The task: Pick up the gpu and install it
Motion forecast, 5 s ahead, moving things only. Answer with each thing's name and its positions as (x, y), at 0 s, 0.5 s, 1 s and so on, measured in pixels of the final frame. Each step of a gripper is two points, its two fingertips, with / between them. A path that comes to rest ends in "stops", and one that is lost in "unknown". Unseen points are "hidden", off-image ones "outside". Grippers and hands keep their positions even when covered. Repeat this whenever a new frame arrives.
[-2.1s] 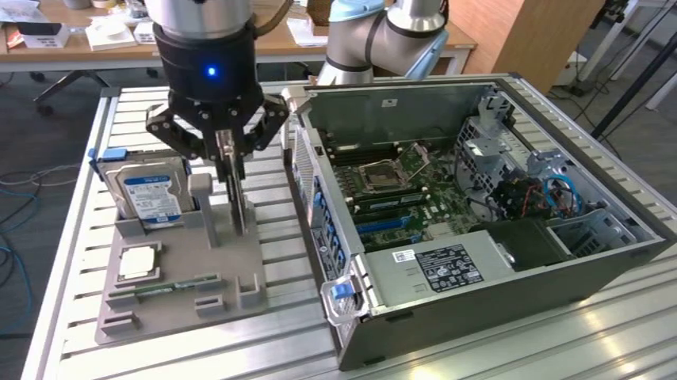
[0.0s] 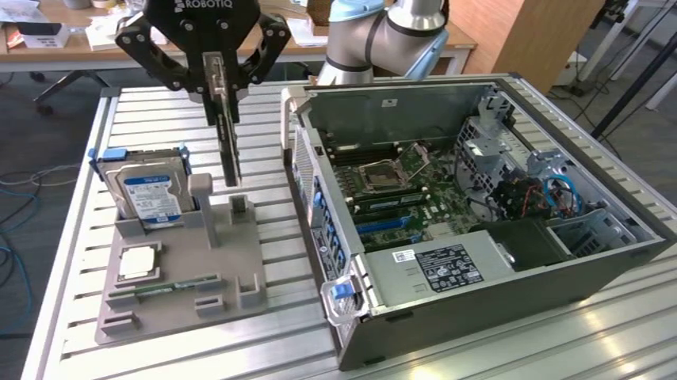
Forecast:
graphics card with black fan: (224, 122) (226, 122) (235, 122) (251, 120) (270, 118) (291, 117) (311, 116) (332, 115) (352, 114) (371, 113) (390, 111)
gripper: (233, 123)/(215, 125) (233, 123)/(215, 125) (240, 122)/(223, 124) (255, 120)/(238, 122) (274, 119)/(257, 120) (293, 117)/(278, 118) (313, 115)/(298, 116) (333, 113)/(319, 115) (353, 111)/(339, 113) (371, 109)/(358, 111) (389, 107)/(376, 109)

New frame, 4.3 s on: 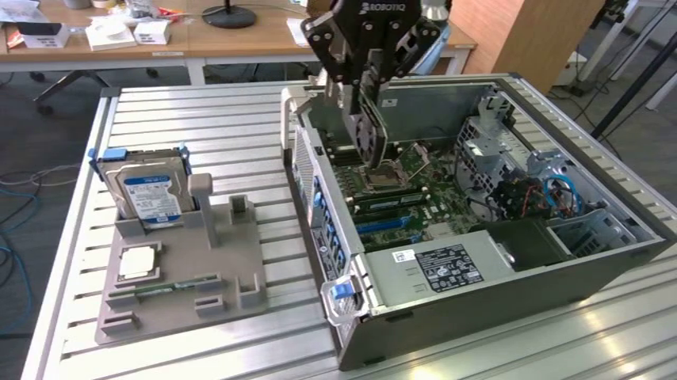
graphics card with black fan: (364, 113) (383, 112) (399, 110) (415, 110) (427, 110) (437, 109) (447, 108) (456, 108) stops
gripper: (364, 110)/(350, 112) (382, 108)/(369, 110) (400, 107)/(386, 108) (415, 105)/(402, 107) (428, 104)/(416, 105) (442, 103)/(430, 104) (453, 102)/(441, 103) (462, 101)/(450, 102) (467, 100)/(456, 102) stops

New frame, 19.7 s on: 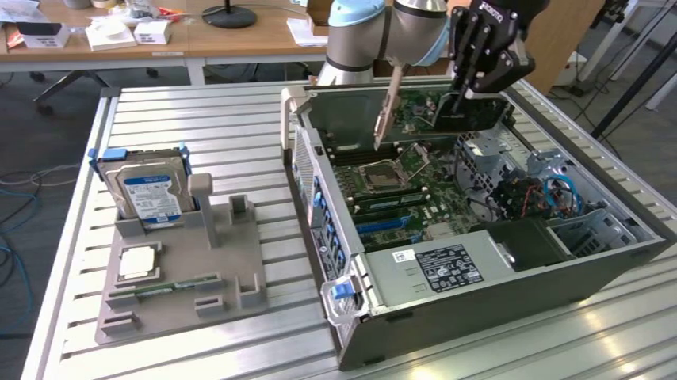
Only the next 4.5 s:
graphics card with black fan: (443, 111) (444, 112) (444, 114) (443, 117) (441, 121) (439, 126) (437, 131) (435, 135) (433, 140) (430, 146)
gripper: (453, 102)/(459, 110) (454, 103)/(460, 111) (454, 103)/(461, 111) (454, 105)/(461, 113) (451, 111)/(458, 119) (449, 116)/(456, 124) (447, 121)/(454, 129) (445, 126)/(452, 134) (443, 130)/(450, 138) (441, 136)/(447, 144)

